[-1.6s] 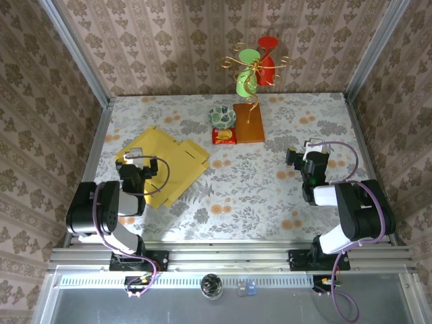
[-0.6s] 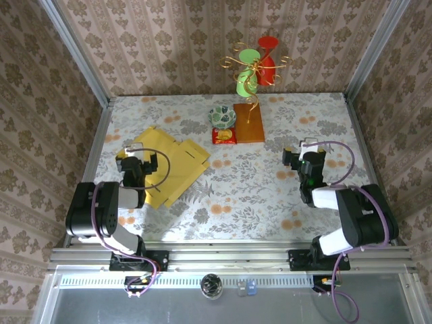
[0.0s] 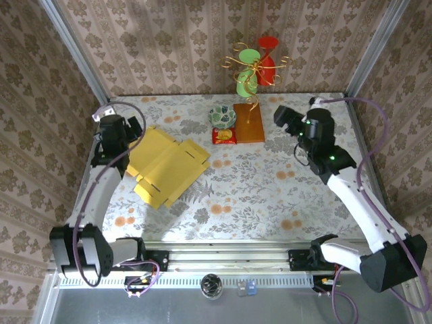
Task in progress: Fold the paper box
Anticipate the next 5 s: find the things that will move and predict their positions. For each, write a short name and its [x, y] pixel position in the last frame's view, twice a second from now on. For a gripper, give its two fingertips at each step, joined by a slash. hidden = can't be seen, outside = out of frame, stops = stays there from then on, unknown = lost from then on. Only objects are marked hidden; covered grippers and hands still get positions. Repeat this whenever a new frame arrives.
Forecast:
yellow and white paper box: [163, 167] [170, 169] [177, 172] [181, 173] [182, 173] [181, 173] [180, 172] [177, 163] [179, 156] [183, 151] [187, 144]
robot's left gripper: [108, 132]/[131, 121] [134, 165]/[143, 160] [154, 176]/[163, 174] [158, 177]/[166, 175] [159, 177]/[167, 175] [159, 177]/[167, 175] [159, 173]/[172, 171] [189, 175]/[204, 186] [183, 178]/[188, 182] [186, 171]/[187, 171] [189, 160]/[189, 160]
robot's right gripper: [281, 109]/[302, 118] [226, 157]/[238, 166] [217, 158]/[227, 167] [223, 155]/[231, 164] [221, 156]/[227, 163] [220, 157]/[223, 162] [221, 159]/[221, 159] [217, 145]/[217, 145] [220, 150]/[221, 150] [227, 126]/[234, 138] [209, 133]/[217, 146]

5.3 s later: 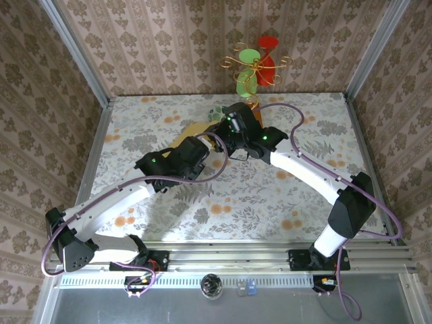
yellow and white paper box: [189, 141] [194, 141] [212, 142] [244, 148] [263, 154] [261, 156] [257, 159] [253, 162] [250, 164] [248, 166] [246, 167]
robot's left gripper: [189, 160]/[190, 161] [177, 143]/[198, 157] [160, 109]/[192, 121] [177, 119]/[199, 130] [210, 145]/[225, 168] [225, 141]/[237, 161] [230, 148]/[230, 149] [223, 152]/[223, 152] [220, 153]/[221, 153] stops
robot's right gripper: [205, 135]/[208, 140] [207, 136]/[207, 136] [235, 123]/[235, 124] [276, 126]/[276, 127] [285, 133]/[285, 134] [283, 137]/[283, 138] [277, 133]/[277, 137] [270, 116]/[273, 132] [247, 126]/[250, 134] [245, 128]/[246, 133] [245, 130]/[246, 131]

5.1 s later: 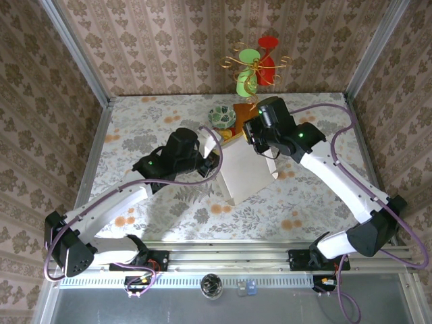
robot's left gripper: [217, 153]/[220, 156] [197, 145]/[208, 152] [199, 156]/[210, 162] [195, 153]/[204, 157] [176, 164]/[186, 165] [183, 174]/[190, 175] [193, 173]/[200, 174] [204, 173]/[211, 175] [211, 172]/[215, 174] [212, 172]/[218, 175] [218, 172]/[222, 175]
robot's right gripper: [245, 131]/[246, 131] [245, 132]/[246, 133] [245, 132]/[245, 132] [245, 139]/[245, 140] [244, 144]/[244, 144] [241, 147]/[241, 147] [238, 146]/[238, 146] stops

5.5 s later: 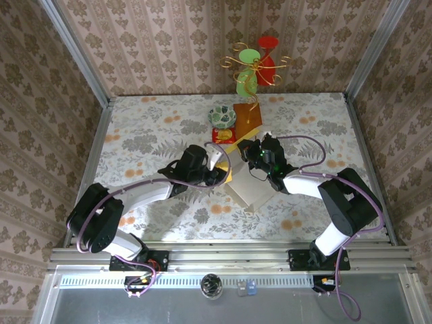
robot's left gripper: [219, 168]/[226, 173] [218, 168]/[225, 173] [216, 168]/[222, 171] [218, 168]/[222, 170] [219, 167]/[223, 167] [220, 167]/[221, 167] [220, 168]/[223, 168] [221, 168]/[222, 168] [219, 168]/[222, 167] [221, 167]/[222, 167] [217, 167]/[218, 167]
robot's right gripper: [237, 144]/[237, 144] [236, 144]/[237, 144] [237, 147]/[237, 147] [238, 147]/[238, 147] [239, 146]/[239, 146] [239, 146]/[239, 146] [239, 146]/[239, 146] [240, 146]/[240, 146] [239, 145]/[239, 146] [240, 145]/[240, 146] [245, 138]/[246, 148]

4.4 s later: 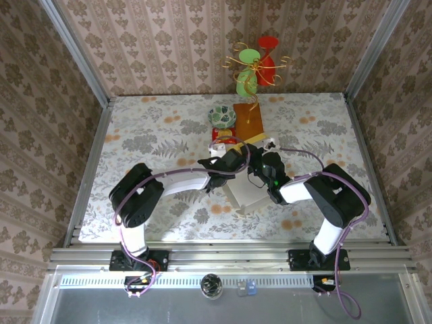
yellow and white paper box: [246, 173] [245, 174] [237, 175] [231, 175] [227, 170] [223, 159] stops
robot's left gripper: [221, 167]/[222, 167] [219, 167]/[220, 167] [205, 165]/[206, 165] [199, 159]/[200, 159] [198, 156]/[199, 156] [197, 145]/[198, 145] [201, 150]/[201, 150] stops
robot's right gripper: [240, 145]/[240, 146] [242, 141]/[242, 148] [270, 122]/[274, 135] [268, 133]/[273, 143] [271, 127]/[277, 137] [260, 122]/[266, 127] [246, 125]/[251, 126] [242, 129]/[247, 129] [240, 131]/[246, 129] stops

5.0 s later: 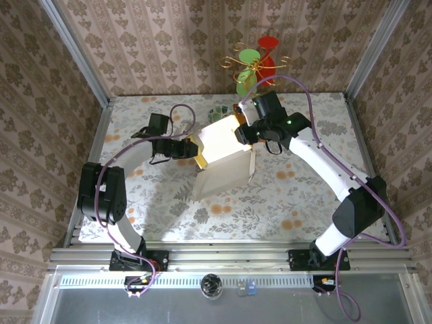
yellow and white paper box: [223, 157] [224, 154] [226, 152] [227, 151] [230, 152] [230, 154] [228, 163] [226, 171] stops
robot's left gripper: [200, 153]/[201, 153] [199, 152]/[200, 152] [200, 151]/[200, 151] [201, 149]/[201, 149] [202, 148]/[202, 148] [202, 152]/[203, 152] [202, 161]/[203, 161] [202, 170]/[205, 170] stops
robot's right gripper: [239, 134]/[246, 130] [238, 130]/[244, 127] [245, 127]/[247, 126] [244, 125]/[248, 123] [248, 122]/[249, 122] [252, 128]/[253, 127] [251, 140]/[252, 140] [252, 153]/[253, 153] [251, 154]/[252, 154] [252, 156]/[253, 155] [253, 158]/[254, 158]

